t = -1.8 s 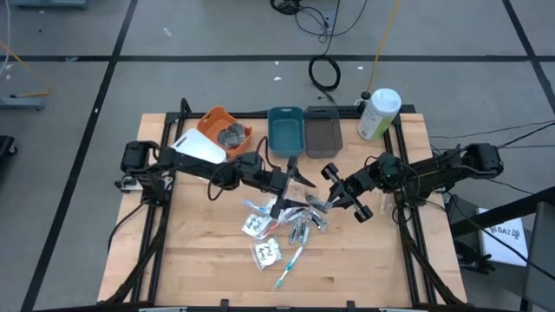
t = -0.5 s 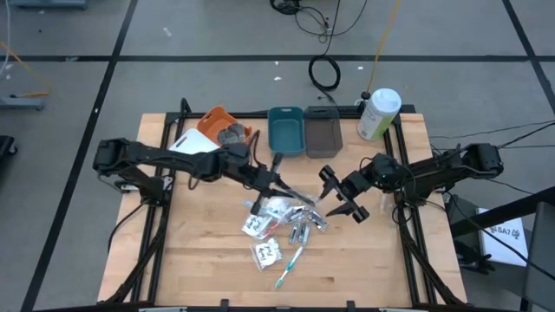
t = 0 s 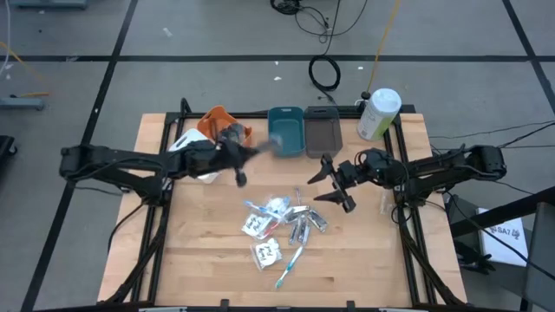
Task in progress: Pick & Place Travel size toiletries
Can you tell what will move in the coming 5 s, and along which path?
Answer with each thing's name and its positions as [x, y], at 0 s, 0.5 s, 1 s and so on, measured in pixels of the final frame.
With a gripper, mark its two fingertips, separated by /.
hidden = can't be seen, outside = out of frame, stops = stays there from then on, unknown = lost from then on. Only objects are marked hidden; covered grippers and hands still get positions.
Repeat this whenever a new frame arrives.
gray wrapped packet: [270, 144] [234, 130] [234, 131] [227, 128] stops
robot's left gripper: [260, 150]/[260, 150] [222, 130]/[223, 130] [215, 128]/[222, 129] [225, 129]/[237, 133] [251, 160]/[253, 173] [253, 174]/[253, 189] [253, 174]/[253, 189] [253, 175]/[253, 189] [252, 169]/[254, 183] stops
robot's right gripper: [314, 197]/[307, 183] [311, 194]/[306, 180] [311, 194]/[306, 180] [311, 194]/[306, 180] [300, 193]/[299, 179] [291, 204]/[291, 192] [285, 206]/[284, 194] [278, 218]/[277, 205] [276, 224]/[276, 211] [277, 225]/[278, 212] [276, 220]/[278, 210]

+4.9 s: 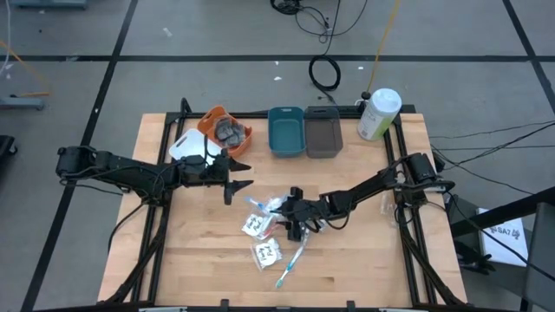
blue and white toothbrush: [262, 207] [262, 207] [260, 207] [272, 193] [276, 193] [267, 181] [259, 168] [252, 159] hidden hidden hidden
robot's left gripper: [252, 168]/[254, 181] [252, 168]/[254, 181] [252, 168]/[254, 181] [253, 181]/[253, 195] [272, 185]/[272, 200] [277, 186]/[277, 199] [275, 189]/[275, 190] [236, 153]/[236, 154] [199, 147]/[201, 147] [193, 148]/[200, 147] [204, 143]/[216, 145]
robot's right gripper: [275, 222]/[277, 210] [278, 217]/[278, 215] [274, 214]/[274, 213] [286, 201]/[286, 201] [286, 199]/[286, 199] [286, 201]/[286, 201] [286, 201]/[286, 200] [288, 208]/[287, 196] stops

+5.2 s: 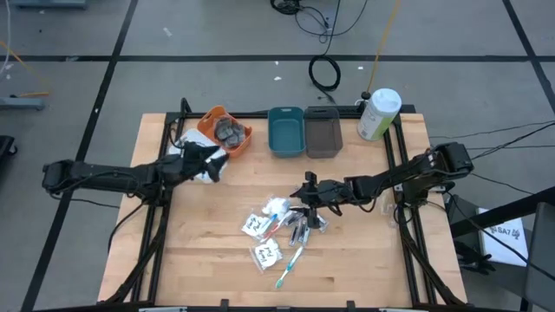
light blue wrapped toothbrush: [275, 216] [274, 215] [274, 214] [273, 212] [271, 203] [279, 194] [288, 192] [287, 192] [286, 197] [282, 192] hidden
robot's left gripper: [221, 146]/[230, 153] [234, 161]/[239, 173] [245, 165]/[250, 180] [246, 165]/[251, 179] [246, 165]/[251, 179] [254, 173]/[256, 188] [287, 187]/[286, 205] [293, 189]/[292, 206] [292, 199]/[292, 201] [291, 189]/[291, 190] [263, 163]/[263, 165]
robot's right gripper: [289, 208]/[289, 197] [284, 208]/[283, 198] [285, 211]/[283, 201] [284, 208]/[284, 204] [283, 203]/[283, 201] [294, 194]/[293, 192] [295, 195]/[295, 193] [295, 195]/[294, 193] [295, 197]/[294, 195] [295, 202]/[294, 191] [303, 199]/[302, 185]

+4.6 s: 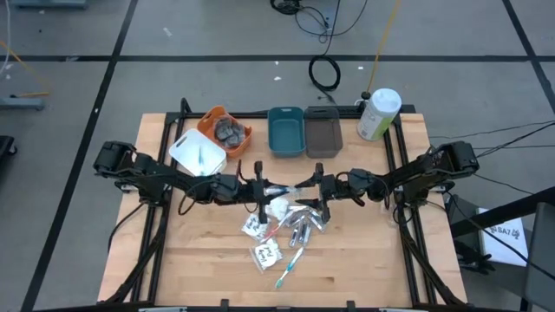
light blue wrapped toothbrush: [281, 190] hidden hidden hidden hidden [208, 165] [208, 165] hidden hidden hidden hidden
robot's left gripper: [289, 186]/[289, 188] [250, 156]/[250, 157] [206, 150]/[207, 150] [199, 152]/[200, 153] [201, 151]/[207, 152] [191, 146]/[203, 147] [212, 145]/[220, 150] [223, 153]/[228, 161] stops
robot's right gripper: [296, 202]/[294, 189] [304, 198]/[303, 184] [304, 198]/[303, 184] [304, 197]/[303, 184] [304, 197]/[303, 184] [304, 197]/[303, 185] [299, 201]/[299, 190] [289, 226]/[287, 215] [286, 221]/[285, 212] [287, 219]/[287, 218] [285, 220]/[285, 220]

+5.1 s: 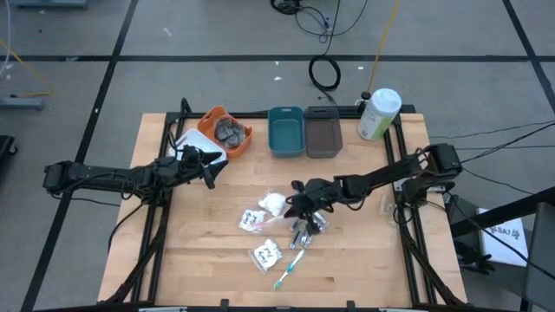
red wrapped toothbrush: [271, 220] [269, 204] [267, 195] [266, 196] [265, 197] [265, 198] [263, 196] [254, 187] [227, 171] [198, 155] hidden
robot's left gripper: [223, 153]/[229, 161] [228, 159]/[232, 170] [240, 177]/[240, 192] [270, 188]/[269, 205] [273, 194]/[271, 208] [272, 199]/[272, 204] [273, 198]/[273, 199] [268, 189]/[268, 190] [236, 161]/[237, 162] [212, 154]/[213, 154] [194, 149]/[194, 150]
robot's right gripper: [284, 216]/[284, 216] [281, 199]/[281, 199] [286, 195]/[286, 195] [285, 195]/[285, 195] [285, 196]/[285, 196] [285, 196]/[285, 196] [285, 199]/[285, 197] [295, 195]/[294, 185] [312, 179]/[314, 170] [319, 175]/[321, 167] [318, 174]/[321, 166]

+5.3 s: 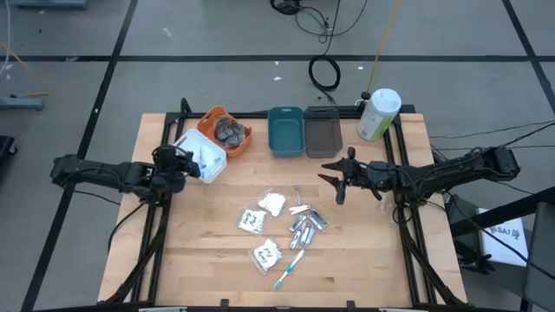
robot's left gripper: [192, 152]/[193, 152] [189, 150]/[193, 150] [182, 153]/[197, 154] [190, 135]/[205, 137] [182, 119]/[196, 119] [223, 140]/[229, 147] [230, 146]/[236, 153] [232, 147]/[239, 154] stops
robot's right gripper: [318, 174]/[321, 166] [318, 174]/[321, 167] [318, 174]/[321, 167] [318, 174]/[320, 166] [318, 174]/[320, 166] [311, 184]/[313, 176] [281, 205]/[281, 193] [279, 226]/[276, 215] [295, 258]/[289, 247] [299, 266]/[294, 256] [301, 256]/[300, 255]

